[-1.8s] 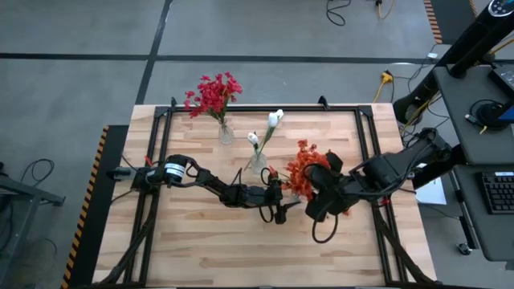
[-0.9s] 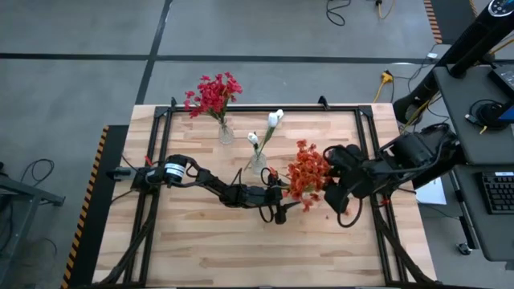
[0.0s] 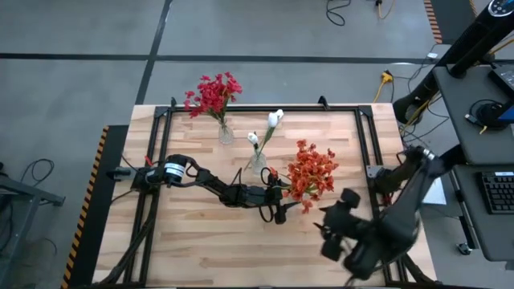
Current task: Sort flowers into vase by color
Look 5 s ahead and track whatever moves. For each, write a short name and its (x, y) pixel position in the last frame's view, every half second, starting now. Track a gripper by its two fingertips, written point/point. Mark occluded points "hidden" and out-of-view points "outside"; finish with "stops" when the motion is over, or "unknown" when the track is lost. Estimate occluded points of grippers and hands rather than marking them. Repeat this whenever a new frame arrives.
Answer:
robot's right gripper: (316, 223)/(320, 210) (297, 206)/(304, 196) (298, 194)/(306, 185) (301, 191)/(310, 182) (300, 184)/(307, 177) (302, 182)/(302, 181) (297, 185)/(298, 185) stops

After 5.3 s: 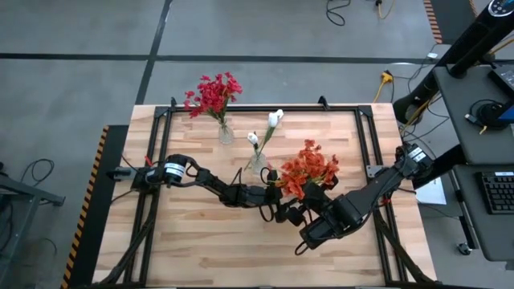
robot's right gripper: (295, 184)/(295, 184) (296, 184)/(296, 184) (298, 184)/(298, 184) (297, 184)/(298, 184) (295, 187)/(295, 187) (293, 190)/(296, 186) (293, 195)/(300, 186) (297, 196)/(303, 188) (301, 198)/(306, 189) (309, 201)/(314, 193) (319, 204)/(322, 195)

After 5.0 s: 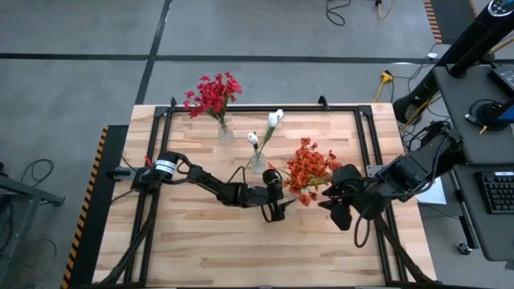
robot's left gripper: (292, 183)/(296, 198) (287, 185)/(290, 200) (272, 183)/(272, 199) (256, 214)/(255, 232) (280, 221)/(281, 229) (290, 206)/(290, 206) (290, 197)/(290, 197) (292, 190)/(292, 190) (292, 194)/(292, 194) (273, 193)/(273, 194) (229, 181)/(229, 181)
robot's right gripper: (319, 204)/(322, 195) (334, 227)/(335, 218) (350, 242)/(348, 231) (343, 246)/(341, 233) (332, 237)/(332, 225) (330, 230)/(331, 218) (330, 229)/(331, 218) (330, 229)/(331, 217) (330, 228)/(331, 216) (326, 218)/(328, 206) (325, 221)/(327, 209)

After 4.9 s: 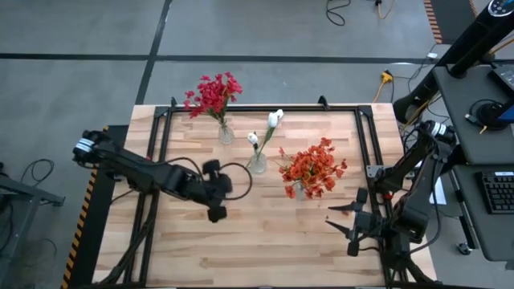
robot's left gripper: (232, 189)/(232, 189) (243, 178)/(243, 178) (244, 170)/(244, 170) (243, 165)/(246, 170) (248, 166)/(251, 172) (246, 166)/(246, 167) (240, 165)/(240, 165) (237, 173)/(237, 173) (239, 163)/(243, 169) (239, 163)/(242, 167) (238, 164)/(238, 164)

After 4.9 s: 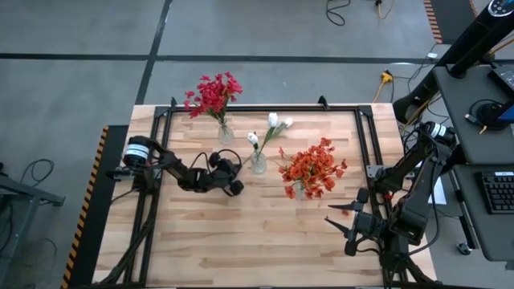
white tulip: (266, 140) (258, 140) (251, 144) (245, 153) (245, 159) (245, 162) (245, 163) (248, 163) (243, 154) (236, 143) (233, 132)
robot's left gripper: (239, 165)/(239, 165) (232, 163)/(232, 163) (217, 170)/(217, 170) (214, 186)/(214, 186) (209, 192)/(211, 196) (222, 182)/(225, 189) (237, 170)/(240, 177) (238, 171)/(239, 172) (235, 165)/(235, 165) (224, 155)/(224, 155) (217, 147)/(217, 147)

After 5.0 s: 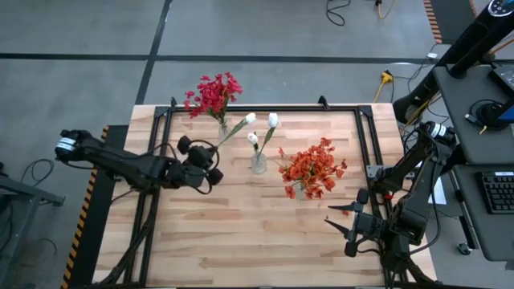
white tulip: (233, 132) (229, 116) (232, 128) (228, 190) (232, 237) (249, 242) (266, 246) (266, 245) (267, 242) (268, 236) (266, 219)
robot's left gripper: (217, 147)/(217, 147) (209, 135)/(209, 135) (200, 135)/(200, 135) (213, 220)/(213, 220) (214, 230)/(214, 230) (242, 239)/(242, 239) (249, 238)/(249, 238) (251, 235)/(251, 235) (251, 235)/(251, 235) (253, 227)/(253, 230) (248, 202)/(250, 211)
robot's right gripper: (325, 218)/(327, 207) (324, 219)/(327, 207) (324, 219)/(327, 208) (322, 245)/(322, 232) (310, 256)/(310, 242) (289, 260)/(291, 240) (266, 263)/(269, 243) (255, 252)/(257, 234) (250, 235)/(253, 222) (251, 229)/(251, 228) (255, 215)/(255, 214)

